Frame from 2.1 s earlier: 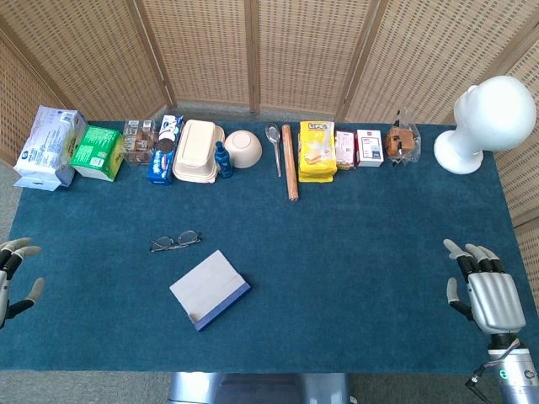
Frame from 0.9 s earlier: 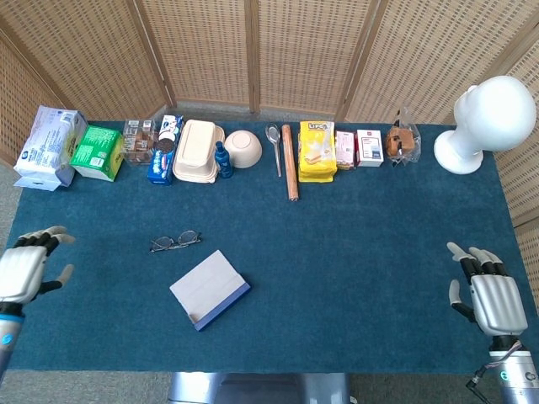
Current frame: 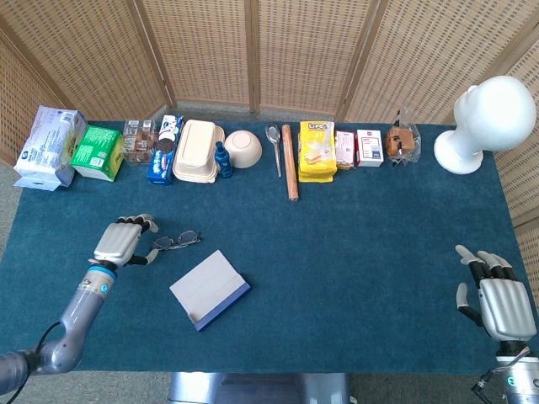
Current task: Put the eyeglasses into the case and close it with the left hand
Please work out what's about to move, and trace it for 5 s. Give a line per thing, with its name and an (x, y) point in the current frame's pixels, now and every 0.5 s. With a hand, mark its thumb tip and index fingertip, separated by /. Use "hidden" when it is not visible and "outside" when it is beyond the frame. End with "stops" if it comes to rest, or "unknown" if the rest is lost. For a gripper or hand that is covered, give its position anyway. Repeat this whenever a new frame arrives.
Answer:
wire-frame eyeglasses: (175, 242) (175, 242) (175, 242) (175, 242) (174, 242) (177, 244) (194, 259) (202, 273) (210, 282) stops
left robot hand: (157, 250)/(157, 231) (173, 249)/(173, 231) (177, 247)/(175, 236) (176, 246)/(172, 242) (173, 245)/(171, 241) (175, 245)/(174, 242) (192, 260)/(191, 255) (198, 276)/(197, 269) (204, 283)/(203, 276) (205, 280)/(204, 272) (206, 274)/(207, 261)
right robot hand: (462, 284)/(456, 246) (468, 284)/(462, 245) (475, 284)/(469, 246) (481, 284)/(476, 246) (484, 284)/(479, 246) (484, 283)/(478, 245) (484, 285)/(478, 246) (487, 288)/(480, 249) (491, 290)/(485, 252) (489, 289)/(482, 251) (485, 288)/(478, 250)

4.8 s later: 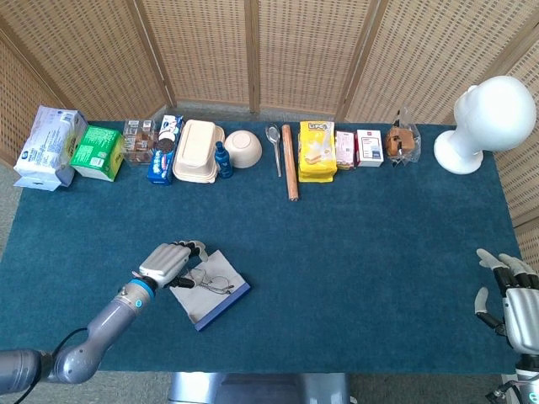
wire-frame eyeglasses: (208, 282) (208, 282) (208, 283) (212, 287) (214, 290) (214, 290) (214, 296) (214, 298) (214, 298) (219, 302) (222, 304)
left robot hand: (205, 274)/(205, 260) (208, 274)/(210, 263) (207, 283)/(207, 274) (208, 297)/(208, 286) (208, 298)/(210, 286) (207, 299)/(208, 290) (209, 311)/(212, 299) (209, 311)/(212, 298) (201, 315)/(205, 302) (208, 324)/(211, 311) (206, 316)/(211, 301)

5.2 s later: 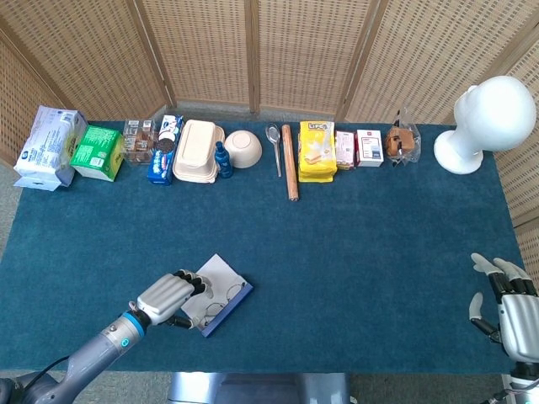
wire-frame eyeglasses: (223, 305) (223, 305) (223, 305) (223, 305) (223, 305) (224, 303) (231, 293) (239, 281) stops
blue and grey folding glasses case: (213, 295) (213, 295) (213, 295) (213, 295) (213, 295) (214, 294) (220, 288) (227, 279) stops
left robot hand: (205, 313)/(211, 296) (198, 311)/(213, 268) (195, 327)/(214, 281) (192, 333)/(214, 291) (190, 334)/(214, 294) (200, 335)/(226, 297) (219, 326)/(244, 287) (236, 310)/(255, 268) (242, 289)/(256, 251) (249, 283)/(263, 256) (259, 293)/(276, 270)
right robot hand: (479, 293)/(472, 254) (469, 291)/(461, 252) (470, 292)/(462, 253) (471, 292)/(463, 253) (472, 292)/(463, 253) (476, 294)/(468, 255) (481, 297)/(472, 257) (484, 298)/(476, 259) (486, 299)/(479, 260) (491, 302)/(485, 262) (499, 306)/(494, 265)

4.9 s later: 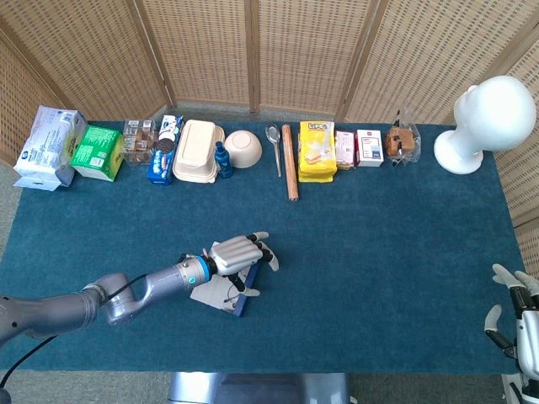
wire-frame eyeglasses: (239, 281) (237, 282) (223, 284) (210, 287) (210, 287) (209, 288) (203, 293) (196, 302) (192, 307) (191, 308) (192, 312)
blue and grey folding glasses case: (227, 279) (225, 279) (211, 288) (198, 296) (198, 296) (197, 298) (194, 305) (189, 316) (187, 321) (187, 322) (190, 328)
left robot hand: (259, 293)/(276, 269) (256, 295)/(273, 272) (232, 290)/(247, 267) (205, 295)/(220, 272) (194, 300)/(207, 276) (198, 287)/(210, 260) (193, 295)/(206, 270) (181, 307)/(194, 282) (171, 315)/(185, 288) (167, 315)/(181, 287) (165, 323)/(180, 293)
right robot hand: (499, 306)/(494, 265) (501, 306)/(496, 266) (488, 301)/(482, 262) (479, 297)/(471, 258) (473, 295)/(465, 256) (472, 295)/(466, 257) (468, 295)/(462, 256) (463, 293)/(456, 254) stops

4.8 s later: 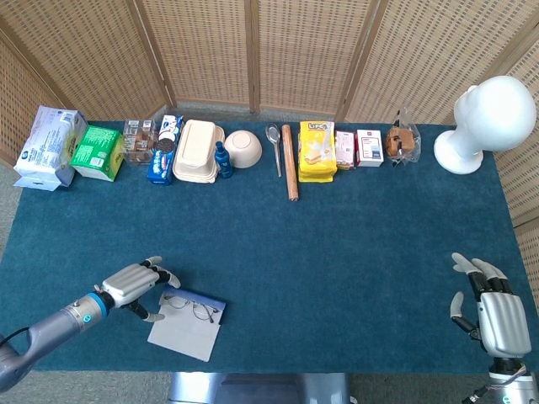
wire-frame eyeglasses: (190, 308) (195, 319) (198, 325) (198, 325) (198, 325) (194, 331) (190, 335) stops
blue and grey folding glasses case: (187, 322) (194, 336) (198, 342) (198, 342) (198, 342) (193, 347) (189, 351) stops
left robot hand: (164, 316)/(179, 287) (165, 332)/(181, 302) (168, 339)/(185, 309) (190, 328)/(209, 298) (197, 337)/(217, 306) (190, 347)/(212, 316) (185, 350)/(208, 319) (184, 334)/(205, 299) (166, 338)/(185, 294) (132, 369)/(156, 315) (124, 385)/(151, 337)
right robot hand: (460, 292)/(452, 253) (460, 293)/(452, 254) (464, 295)/(457, 256) (469, 297)/(461, 258) (472, 299)/(466, 260) (470, 298)/(463, 259) (468, 298)/(460, 258) (463, 296)/(455, 257) (448, 287)/(440, 246) (423, 269)/(415, 228) (405, 260)/(395, 217)

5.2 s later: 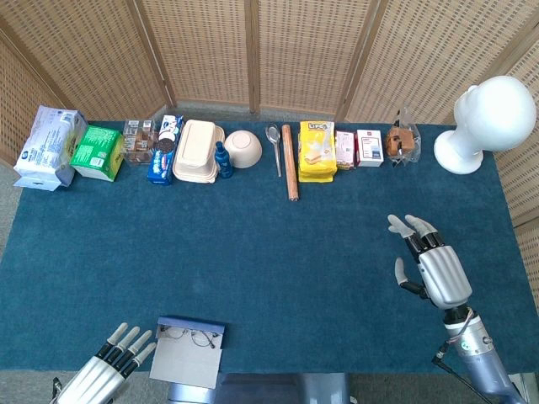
wire-frame eyeglasses: (189, 336) (189, 336) (189, 336) (189, 336) (189, 336) (189, 336) (191, 334) (195, 330) (198, 327) stops
blue and grey folding glasses case: (188, 352) (188, 352) (188, 352) (188, 352) (188, 352) (188, 351) (192, 349) (196, 345) (199, 339) (200, 334) (200, 332)
left robot hand: (129, 385)/(155, 344) (135, 387)/(163, 347) (137, 388)/(165, 348) (144, 388)/(167, 353) (156, 385)/(174, 354) (170, 380)/(188, 351) (180, 377)/(198, 354) (185, 371)/(202, 353) (183, 363)/(198, 344) (180, 355)/(191, 339) (180, 352)/(190, 338)
right robot hand: (399, 258)/(388, 215) (395, 260)/(383, 217) (394, 263)/(382, 221) (396, 268)/(384, 224) (397, 273)/(384, 229) (403, 276)/(391, 231) (409, 278)/(397, 233) (413, 279)/(402, 233) stops

